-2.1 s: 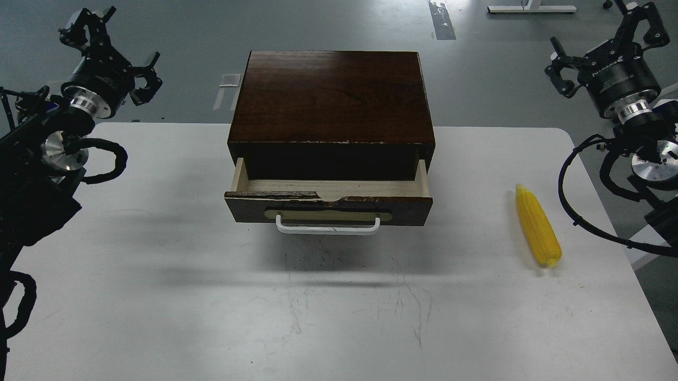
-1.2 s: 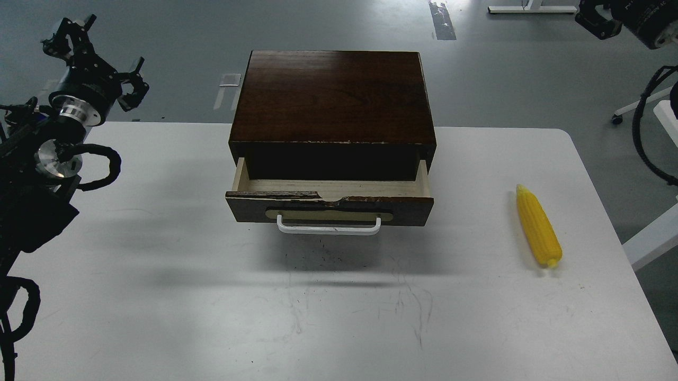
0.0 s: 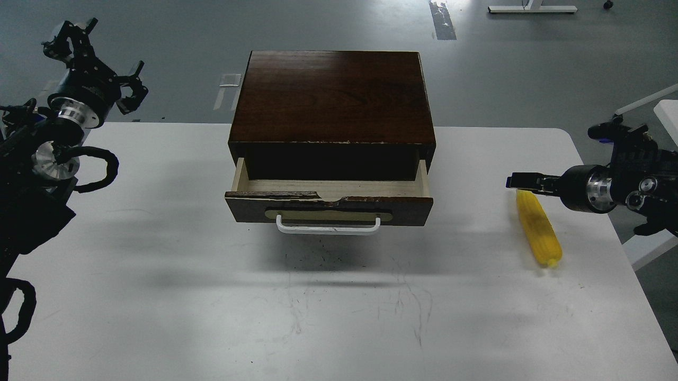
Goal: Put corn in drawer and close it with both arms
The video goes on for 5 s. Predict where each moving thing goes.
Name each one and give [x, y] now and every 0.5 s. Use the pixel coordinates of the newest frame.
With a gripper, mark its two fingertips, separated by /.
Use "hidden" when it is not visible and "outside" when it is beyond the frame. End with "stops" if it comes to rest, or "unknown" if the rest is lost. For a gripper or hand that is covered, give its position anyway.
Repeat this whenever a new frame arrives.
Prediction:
yellow corn cob: [538, 225] [538, 225] [536, 186] [518, 126] [428, 84] [350, 127] [346, 165] [349, 177] [335, 173] stops
robot's left gripper: [89, 23]/[134, 61] [90, 32]/[134, 69] [80, 29]/[125, 67] [79, 29]/[124, 67] [58, 26]/[104, 65] [54, 23]/[101, 63] [39, 22]/[88, 62] [25, 11]/[77, 52] outside/[62, 22] outside outside
robot's right gripper: [510, 182]/[546, 192] [515, 209]/[547, 215] [527, 220]/[532, 221] [517, 117]/[521, 117] [415, 82]/[418, 80] [342, 152]/[343, 149] [349, 181]/[353, 152] [351, 178]/[358, 139] [320, 26]/[359, 13] outside outside/[598, 12]

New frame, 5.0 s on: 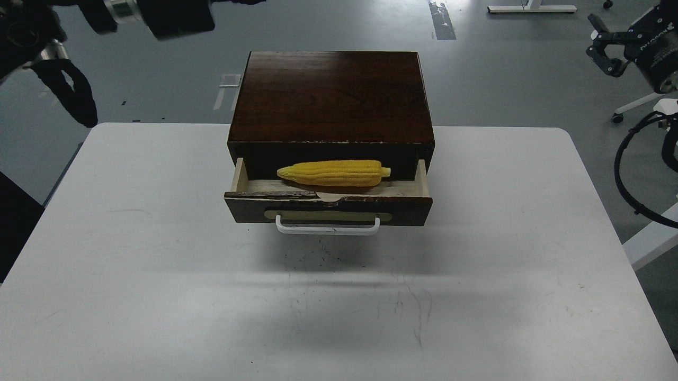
yellow corn cob: [334, 173] [334, 173] [334, 173] [334, 173] [333, 171] [333, 168] [333, 163] [333, 158] hidden hidden hidden
wooden drawer with white handle: [328, 195] [328, 195] [328, 195] [328, 195] [328, 193] [328, 191] [328, 183] [330, 176] [331, 168] stops
robot's left gripper: outside [392, 152]/[392, 152] [378, 257]/[378, 257] [344, 255]/[344, 255] [337, 244]/[337, 244] [331, 227]/[331, 227] [324, 217]/[324, 217] [314, 199]/[314, 199] [310, 192]/[310, 192] [310, 185]/[310, 185] [328, 199]/[328, 199]
robot's right gripper: outside/[599, 15] [642, 77]/[586, 102] [609, 87]/[557, 109] [610, 86]/[558, 109] [610, 86]/[559, 109] [614, 81]/[563, 105] [634, 71]/[580, 96] stops

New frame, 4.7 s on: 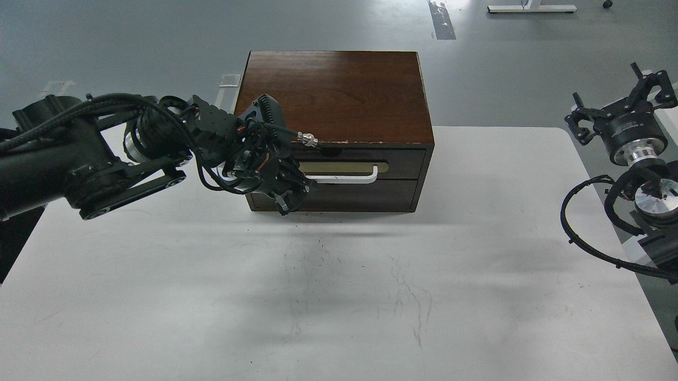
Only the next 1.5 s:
robot's left gripper: [310, 184]/[310, 184] [330, 197]/[330, 197] outside outside/[102, 20]
robot's right gripper: [634, 71]/[580, 97] [635, 74]/[581, 99] [640, 67]/[585, 93] [633, 55]/[576, 79]

